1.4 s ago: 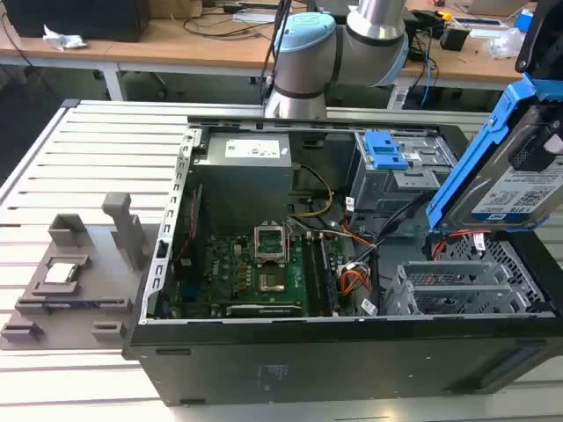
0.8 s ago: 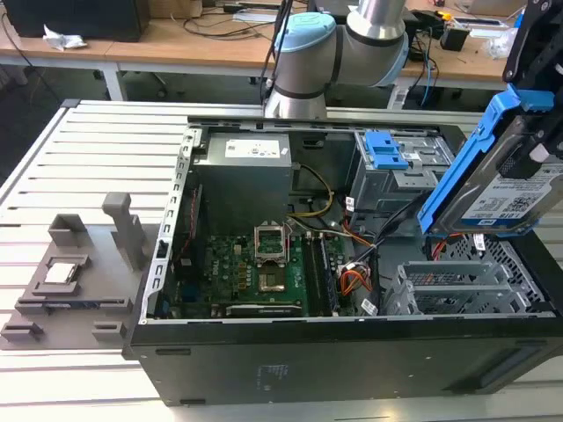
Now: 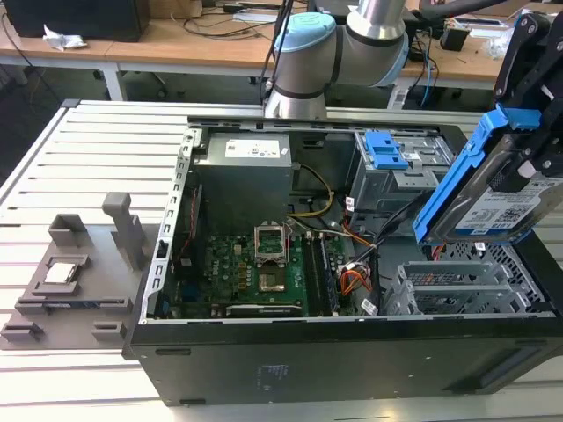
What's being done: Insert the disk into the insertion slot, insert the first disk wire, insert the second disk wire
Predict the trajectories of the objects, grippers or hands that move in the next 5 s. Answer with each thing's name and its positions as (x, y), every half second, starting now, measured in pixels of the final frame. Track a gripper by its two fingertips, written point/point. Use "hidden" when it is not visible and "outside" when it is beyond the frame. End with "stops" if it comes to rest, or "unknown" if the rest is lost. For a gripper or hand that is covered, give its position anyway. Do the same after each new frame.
hard disk in blue caddy: (499, 182) (496, 190) (492, 198) (489, 206) (487, 213) (485, 219) (483, 225) (481, 230) (479, 236) (476, 240) (474, 243)
gripper: (495, 156)/(508, 178) (489, 166)/(501, 189) (487, 173)/(499, 196) (487, 182)/(500, 205) (484, 190)/(496, 213) (482, 198)/(495, 220) (480, 203)/(492, 226) (478, 207)/(490, 230) (478, 212)/(489, 235) (476, 216)/(487, 238) (473, 219)/(485, 242)

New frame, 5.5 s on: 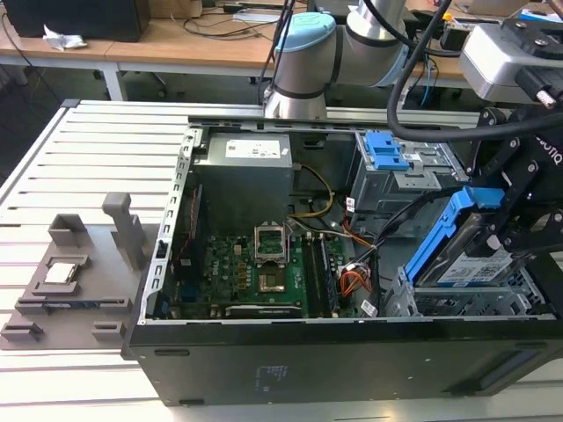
hard disk in blue caddy: (472, 246) (470, 249) (469, 251) (463, 259) (461, 263) (461, 263) (458, 267) (452, 278) (445, 290) (439, 301) (439, 301)
gripper: (471, 223)/(482, 245) (469, 226)/(480, 248) (468, 228)/(478, 250) (468, 228)/(479, 250) (466, 225)/(480, 253) (467, 224)/(481, 253) (469, 220)/(483, 248) (471, 216)/(486, 244) (470, 215)/(484, 241) (474, 224)/(477, 229) (473, 230)/(473, 230)

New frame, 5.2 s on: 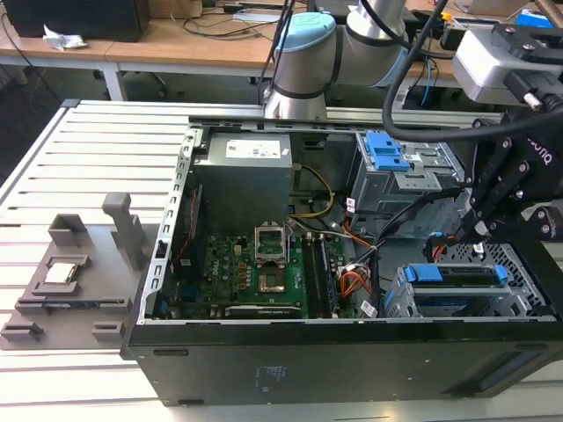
gripper: (471, 232)/(471, 233) (466, 239)/(467, 239) (467, 249)/(468, 249) (482, 252)/(482, 252) (485, 252)/(486, 252) (485, 252)/(486, 252) (485, 252)/(486, 252) (482, 244)/(490, 260) (479, 238)/(490, 259) (477, 233)/(488, 252) (476, 228)/(487, 248)

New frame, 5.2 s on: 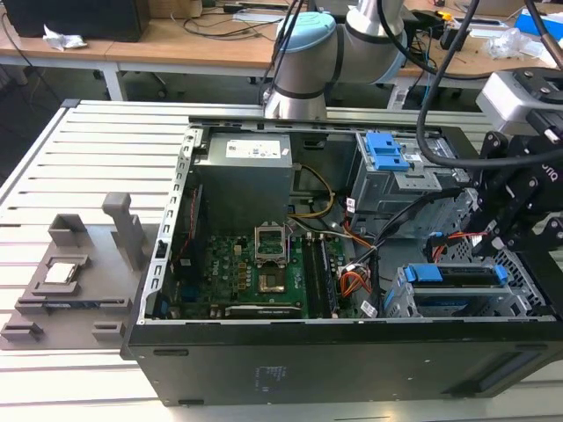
gripper: (476, 226)/(486, 246) (475, 224)/(486, 243) (474, 224)/(487, 242) (478, 220)/(490, 239) (482, 218)/(495, 236) (487, 218)/(501, 235) (492, 220)/(506, 237) (494, 223)/(509, 239) (495, 224)/(510, 240) (499, 229)/(505, 236) (500, 230)/(504, 235)

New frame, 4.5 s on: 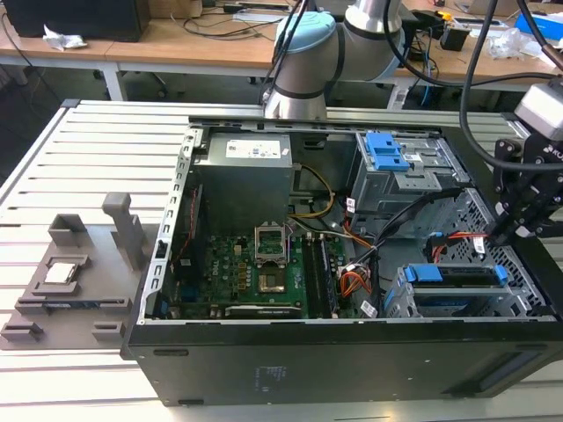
multicolored disk power wire: (465, 236) (465, 236) (465, 235) (463, 235) (460, 238) (460, 243) stops
gripper: (499, 229)/(505, 236) (500, 230)/(504, 235) (502, 227)/(506, 232) (498, 228)/(502, 233) (492, 234)/(496, 238) (493, 244)/(498, 249) stops

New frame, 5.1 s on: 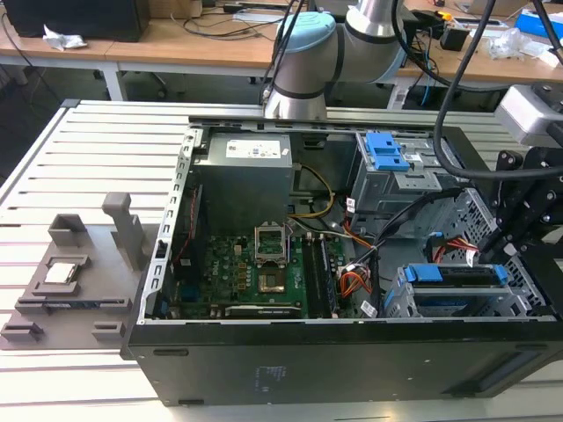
gripper: (494, 246)/(497, 251) (490, 243)/(493, 248) (487, 244)/(489, 249) (486, 248)/(489, 253) (486, 250)/(489, 256) (484, 253)/(487, 258) (482, 254)/(485, 260) stops

